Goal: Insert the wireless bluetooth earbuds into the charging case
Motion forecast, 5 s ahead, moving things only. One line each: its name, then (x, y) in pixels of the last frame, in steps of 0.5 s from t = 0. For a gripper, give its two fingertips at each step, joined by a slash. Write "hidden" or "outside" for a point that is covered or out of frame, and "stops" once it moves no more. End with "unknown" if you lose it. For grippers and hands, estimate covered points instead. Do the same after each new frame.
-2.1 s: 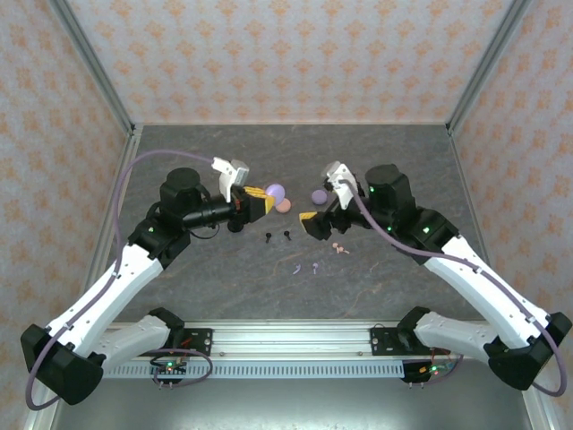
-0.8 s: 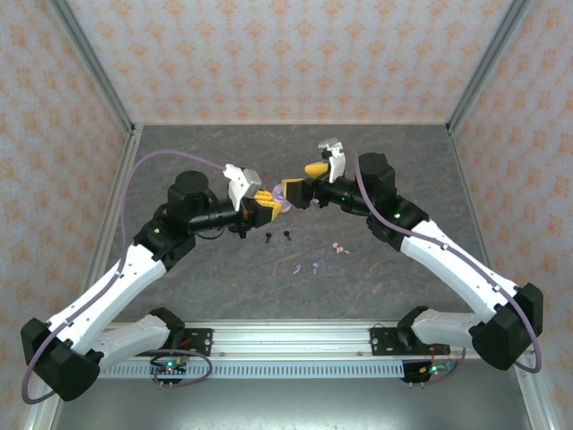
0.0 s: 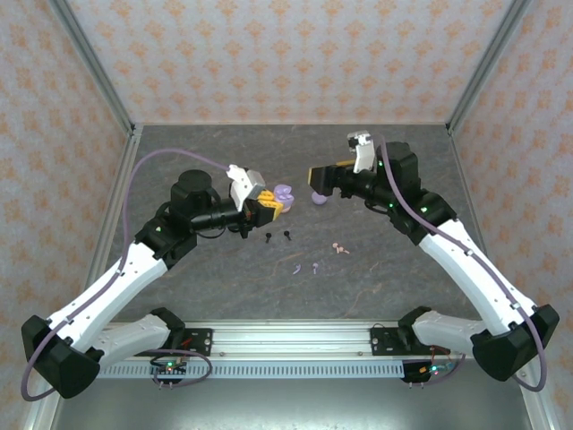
purple charging case: (284, 198) (277, 206) (276, 208) (275, 210) (274, 211) (278, 205) (281, 198) (282, 194) (282, 193) (283, 193) (276, 195)
first purple earbud: (315, 267) (315, 267) (315, 267) (313, 260) (311, 253) hidden hidden hidden hidden hidden hidden
robot's left gripper: (280, 201)/(281, 204) (272, 210)/(274, 214) (272, 213)/(274, 216) (271, 213)/(273, 217) (270, 216)/(272, 219) (275, 207)/(277, 210) (279, 199)/(281, 202) stops
robot's right gripper: (311, 172)/(336, 166) (317, 232)/(335, 232) (312, 261)/(324, 260) (312, 266)/(321, 265) (312, 260)/(317, 259) (305, 197)/(310, 197) (295, 181)/(300, 181) (290, 181)/(295, 181) (286, 185)/(292, 185) (284, 189)/(292, 189) (303, 179)/(316, 179)

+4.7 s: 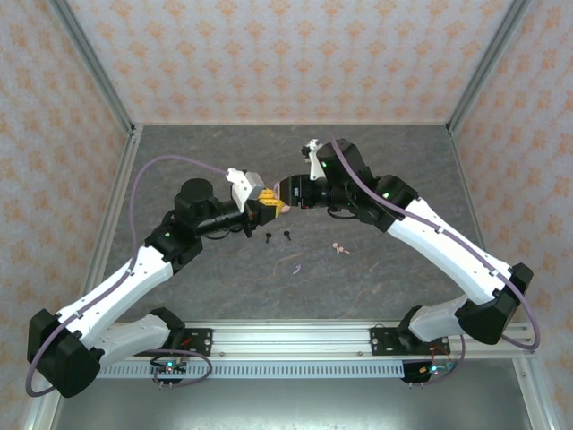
purple charging case: (283, 193) (273, 196) (263, 199) (259, 201) (259, 201) (261, 202) (270, 200) (280, 195) stops
first purple earbud: hidden hidden (263, 202) (263, 202) (263, 202) (265, 203) (274, 201) (285, 198) hidden hidden hidden
robot's left gripper: (280, 198)/(282, 201) (270, 198)/(272, 202) (257, 206)/(259, 209) (256, 207)/(259, 211) (256, 207)/(258, 210) (257, 209)/(259, 212) (269, 206)/(272, 209) (278, 200)/(280, 202) stops
robot's right gripper: (281, 190)/(294, 189) (311, 193)/(323, 194) (300, 253)/(312, 253) (296, 263)/(306, 263) (295, 267)/(302, 267) (298, 252)/(303, 252) (304, 202)/(309, 200) (292, 184)/(296, 180) (282, 185)/(286, 182) (283, 189)/(287, 185) (282, 193)/(286, 189)

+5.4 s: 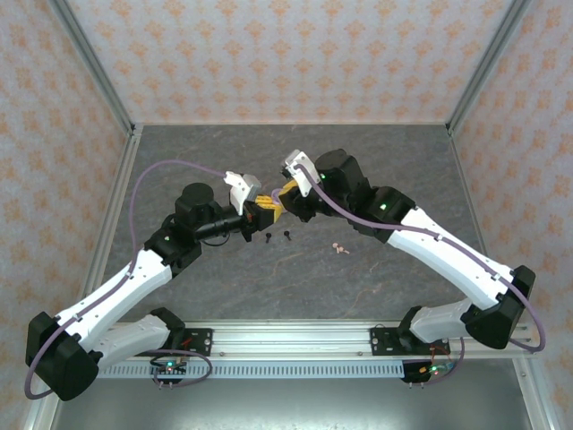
robot's right gripper: (281, 195)/(285, 191) (276, 196)/(281, 191) (275, 196)/(283, 188) (280, 182)/(296, 170) (279, 192)/(304, 179) (283, 194)/(308, 184) (286, 197)/(311, 187) (290, 194)/(315, 186) (292, 188)/(306, 188) (283, 189)/(290, 187) (288, 190)/(296, 184)

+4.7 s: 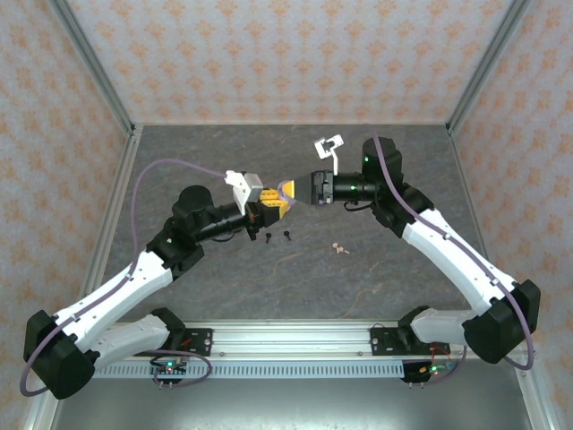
purple charging case: (285, 193) (284, 192) (285, 189) (293, 183) (306, 196) (302, 198) (302, 198) (302, 198) (302, 198) hidden hidden
robot's left gripper: (285, 198)/(287, 201) (285, 200)/(287, 203) (275, 191)/(278, 193) (293, 183)/(296, 183) (302, 196)/(308, 195) (289, 191)/(301, 189) (240, 166)/(254, 162) (192, 190)/(210, 183) (183, 197)/(203, 191) (185, 202)/(205, 196) (186, 203)/(206, 196)
robot's right gripper: (284, 189)/(291, 186) (293, 191)/(300, 181) (319, 177)/(345, 178) (326, 191)/(354, 197) (329, 195)/(357, 201) (326, 196)/(355, 202) (287, 196)/(316, 191) (251, 197)/(275, 191) (250, 201)/(269, 195) (261, 216)/(279, 212) (252, 227)/(270, 222)

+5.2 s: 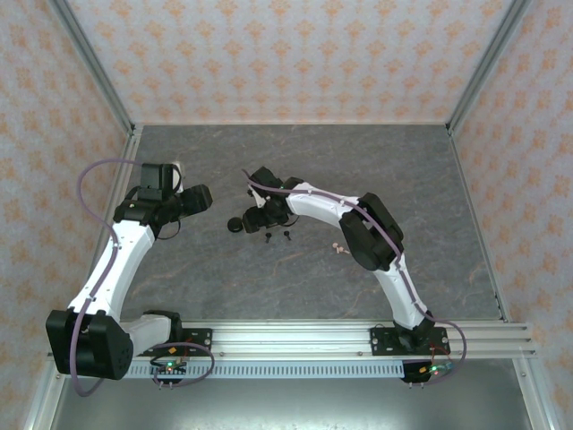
pink charging case: hidden hidden hidden (267, 210) (267, 206) (267, 201) (269, 194) (274, 177) (272, 178) (269, 177) (266, 175)
robot's left gripper: (186, 203)/(206, 196) (185, 202)/(206, 195) (185, 201)/(205, 195) (185, 201)/(205, 195) (185, 202)/(205, 195) (186, 202)/(206, 195) (214, 191)/(228, 186) (251, 177)/(261, 175) (260, 180)/(267, 178) (266, 184)/(270, 183) (267, 187)/(269, 187)
robot's right gripper: (250, 228)/(267, 222) (250, 214)/(269, 197) (256, 217)/(268, 202) (257, 222)/(269, 208) (260, 225)/(271, 212) (263, 221)/(270, 212) (271, 200)/(279, 189) (271, 185)/(280, 172) (267, 187)/(276, 174) (265, 190)/(273, 176) (264, 195)/(274, 177)

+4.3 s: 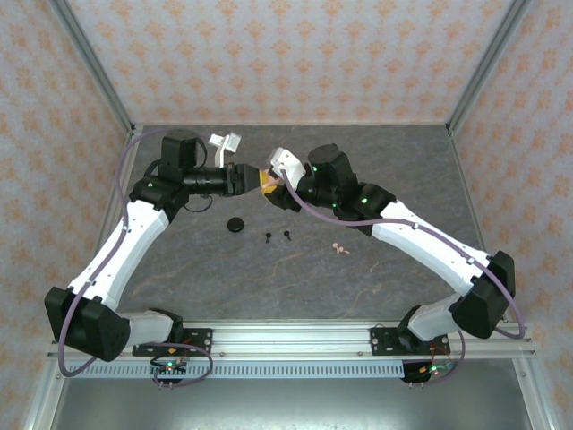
robot's left gripper: (262, 181)/(268, 179) (266, 186)/(269, 185) (265, 183)/(267, 183) (266, 174)/(268, 176) (269, 177)/(272, 180) (272, 179)/(274, 182) (270, 182)/(273, 187) (268, 188)/(270, 193) stops
robot's right gripper: (266, 188)/(274, 175) (265, 191)/(273, 177) (271, 199)/(288, 173) (287, 181)/(306, 166) (280, 165)/(296, 153) (275, 158)/(292, 148) (283, 155)/(302, 149) (330, 192)/(349, 194) (328, 243)/(341, 241) (329, 246)/(339, 244) (332, 246)/(337, 245)

